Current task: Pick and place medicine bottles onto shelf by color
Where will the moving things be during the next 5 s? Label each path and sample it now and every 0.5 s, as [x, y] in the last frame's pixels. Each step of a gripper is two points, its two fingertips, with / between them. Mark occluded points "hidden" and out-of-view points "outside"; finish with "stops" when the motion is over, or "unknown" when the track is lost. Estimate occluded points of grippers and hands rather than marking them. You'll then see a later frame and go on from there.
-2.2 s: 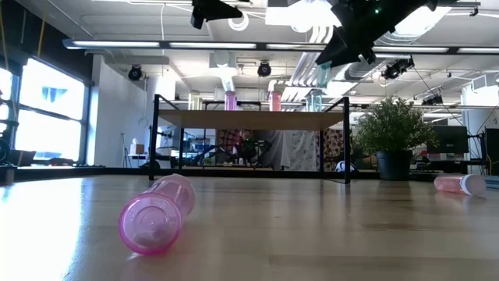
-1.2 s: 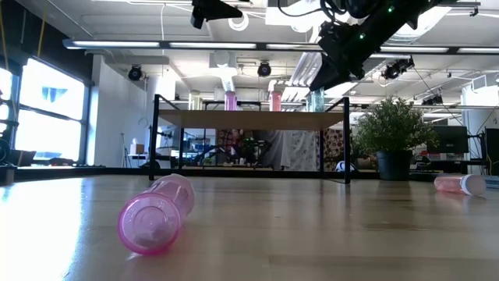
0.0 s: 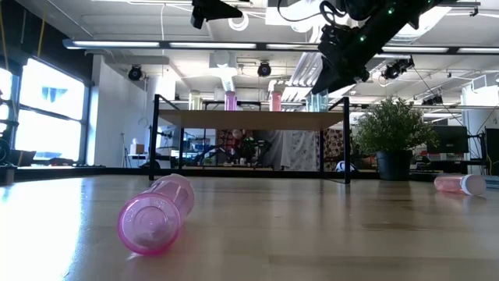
robot's left gripper: [243, 14]/[250, 1] [243, 14]/[250, 1] [242, 18]/[249, 5] [227, 25]/[232, 13] [207, 25]/[209, 9] [176, 26]/outside outside outside [40, 49]/outside outside outside
robot's right gripper: [313, 94]/[320, 96] [310, 88]/[318, 91] [308, 66]/[317, 70] [324, 51]/[334, 62] [359, 58]/[375, 68] [386, 62]/[404, 70] [388, 61]/[399, 70] [379, 63]/[390, 71] stops

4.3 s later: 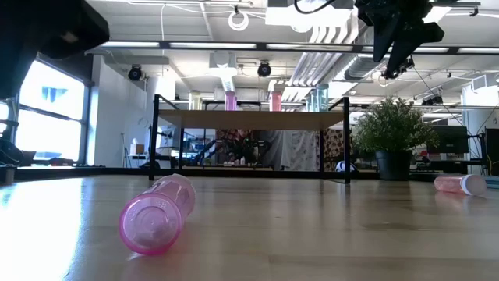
yellow medicine bottle: hidden hidden hidden hidden hidden [35, 119] [125, 77] [245, 22] [304, 1] hidden hidden
robot's left gripper: [4, 97]/outside outside outside outside outside outside [138, 115]/[154, 85] [255, 67]/[273, 48] [327, 7]/outside [356, 5]/outside [359, 8]/outside
robot's right gripper: [378, 63]/[390, 71] [378, 63]/[390, 72] [378, 63]/[390, 72] [378, 63]/[390, 72] [378, 63]/[390, 71] [386, 60]/[393, 70] [383, 35]/[380, 53] outside/[353, 0] outside outside outside

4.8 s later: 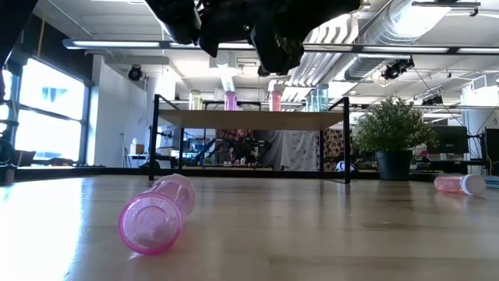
robot's left gripper: [358, 5]/outside [360, 11]/[362, 1] [360, 15]/[362, 5] [359, 19]/[361, 9] [359, 16]/[361, 6] [355, 30]/[360, 4] [348, 42]/[351, 10] [357, 6]/outside outside outside outside

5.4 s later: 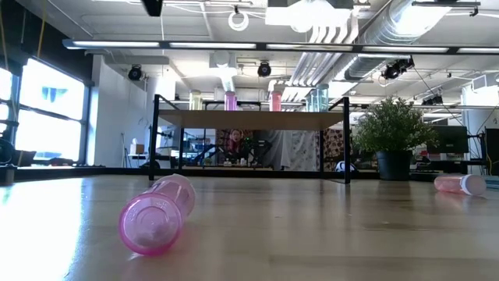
yellow medicine bottle: hidden hidden hidden [192, 47] [191, 67] [190, 87] [189, 96] stops
robot's left gripper: outside [171, 1]/outside [164, 23]/[161, 7] [163, 29]/[163, 17] stops
robot's right gripper: outside outside [190, 9]/[195, 14] [186, 38]/[192, 43] [185, 71]/[191, 75] [183, 85]/[189, 89] [185, 90]/[191, 93] [182, 92]/[190, 95] stops

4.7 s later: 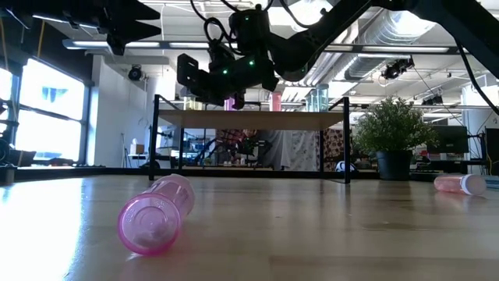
robot's left gripper: [162, 31]/[161, 17] [162, 31]/[161, 17] [162, 31]/[161, 18] [162, 31]/[161, 18] [162, 35]/[161, 22] [161, 36]/[160, 23] [161, 38]/[161, 26] [161, 52]/[165, 43] [166, 62]/[172, 55] [177, 64]/[181, 59] [189, 69]/[191, 65]
robot's right gripper: [181, 93]/[190, 97] [183, 93]/[192, 97] [184, 96]/[193, 100] [187, 94]/[196, 98] [185, 94]/[194, 98] [192, 90]/[201, 94] [203, 43]/[210, 50] [221, 14]/[226, 20] [216, 33]/[219, 38] [220, 41]/[223, 45] [223, 43]/[226, 47]

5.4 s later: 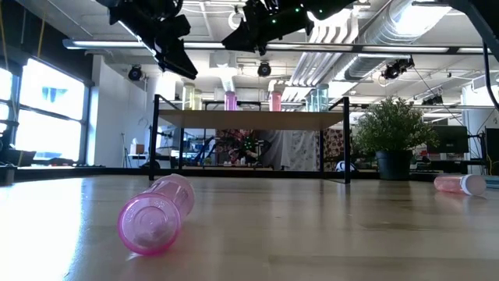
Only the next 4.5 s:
robot's left gripper: [195, 77]/[197, 73] [195, 87]/[196, 84] [194, 92]/[195, 89] [192, 94]/[193, 92] [190, 92]/[192, 91] [187, 64]/[189, 59] [193, 34]/[191, 27] [191, 17]/[186, 7] stops
robot's right gripper: [223, 43]/[225, 47] [223, 43]/[225, 47] [223, 43]/[225, 47] [223, 43]/[225, 47] [226, 38]/[229, 43] [245, 32]/[248, 40] [267, 47]/[271, 56] [319, 78]/[326, 84] [372, 92]/[382, 99] [418, 104]/[431, 110]

